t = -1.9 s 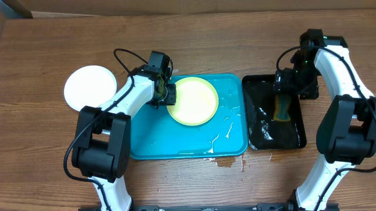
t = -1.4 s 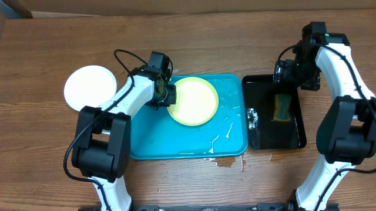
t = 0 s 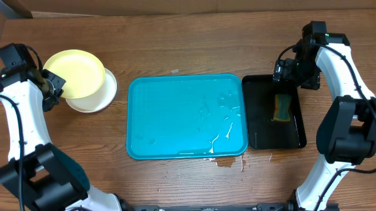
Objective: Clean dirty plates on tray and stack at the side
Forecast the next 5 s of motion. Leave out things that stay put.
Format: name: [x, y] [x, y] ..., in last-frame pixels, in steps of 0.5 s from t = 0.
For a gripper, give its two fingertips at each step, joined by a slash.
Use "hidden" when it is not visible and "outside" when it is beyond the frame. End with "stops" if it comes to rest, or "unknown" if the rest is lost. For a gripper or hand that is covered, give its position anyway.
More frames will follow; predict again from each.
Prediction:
yellow plate: [74, 74] [90, 89] stops
robot's left gripper: [57, 95]/[57, 94] [57, 107]/[71, 85] [68, 100]/[84, 77] stops
robot's right gripper: [274, 80]/[301, 87] [274, 80]/[301, 87] [274, 80]/[301, 87] [274, 80]/[301, 87] [273, 80]/[299, 87] [258, 71]/[286, 74] [272, 56]/[306, 58] [333, 99]/outside [360, 176]/outside [337, 142]/outside [322, 122]/[368, 117]

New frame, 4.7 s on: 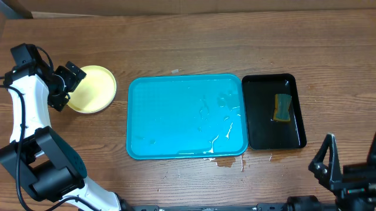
robot's left gripper: [69, 100]/[84, 77] [69, 100]/[84, 77] [69, 100]/[84, 77] [69, 100]/[84, 76] [69, 100]/[84, 77] [69, 100]/[84, 76] [69, 100]/[84, 77] [69, 100]/[84, 76] [69, 100]/[84, 76] [81, 83]/[101, 61] [92, 69]/[121, 53]
robot's right gripper: [332, 132]/outside [313, 117]/[355, 112] [294, 113]/[330, 109] [281, 114]/[313, 112] [275, 119]/[306, 117] stops

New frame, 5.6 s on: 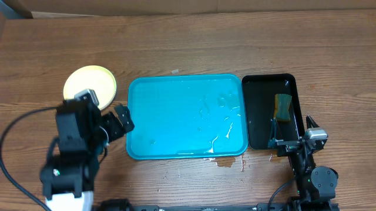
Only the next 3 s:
robot's left gripper: [98, 124]/[126, 110] [87, 102]/[116, 96] [93, 116]/[119, 112] [101, 127]/[129, 121] stops

